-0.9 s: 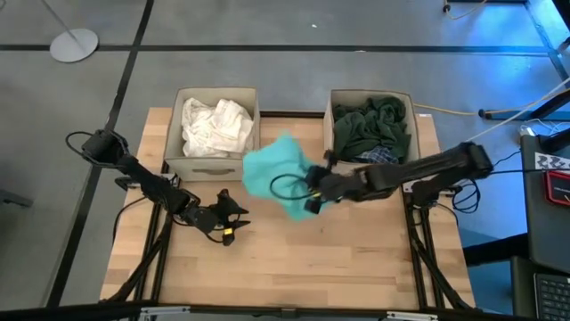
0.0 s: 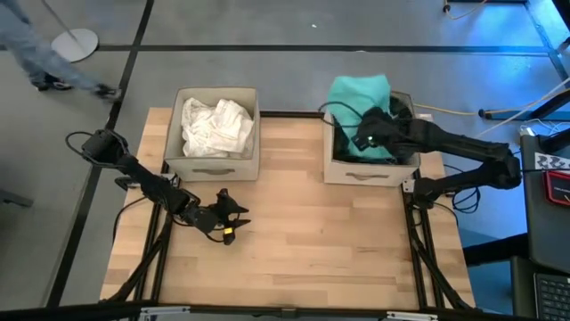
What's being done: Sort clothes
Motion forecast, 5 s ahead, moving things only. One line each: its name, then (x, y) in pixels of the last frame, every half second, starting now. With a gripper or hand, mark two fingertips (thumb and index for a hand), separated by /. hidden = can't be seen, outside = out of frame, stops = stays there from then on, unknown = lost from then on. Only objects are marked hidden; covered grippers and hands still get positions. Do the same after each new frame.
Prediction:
turquoise garment: (362, 117) (379, 127) stops
passerby's hand: outside (122, 8)/(118, 14) (127, 41)/(123, 47) (181, 39)/(176, 45) outside (324, 18)/(319, 22) (474, 9)/(468, 13) outside outside outside outside
robot's left gripper: (249, 212)/(251, 221) (249, 212)/(251, 221) (249, 212)/(251, 221) (250, 212)/(251, 221) (253, 215)/(253, 220) (249, 209)/(249, 209) (242, 195)/(242, 195) (236, 189)/(236, 189) stops
robot's right gripper: (370, 118)/(373, 116) (382, 140)/(385, 139) (375, 139)/(386, 133) (363, 133)/(375, 126) (319, 171)/(320, 167) (325, 189)/(325, 187) (335, 187)/(335, 185) (344, 190)/(344, 189) (363, 206)/(361, 204) (346, 213)/(345, 211) (355, 207)/(355, 205)

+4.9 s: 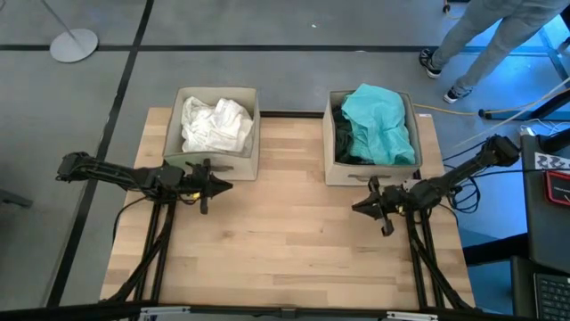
robot's left gripper: (233, 186)/(233, 186) (233, 186)/(233, 186) (231, 182)/(231, 182) (225, 172)/(225, 172) stops
robot's right gripper: (353, 209)/(352, 208) (358, 202)/(358, 201) stops

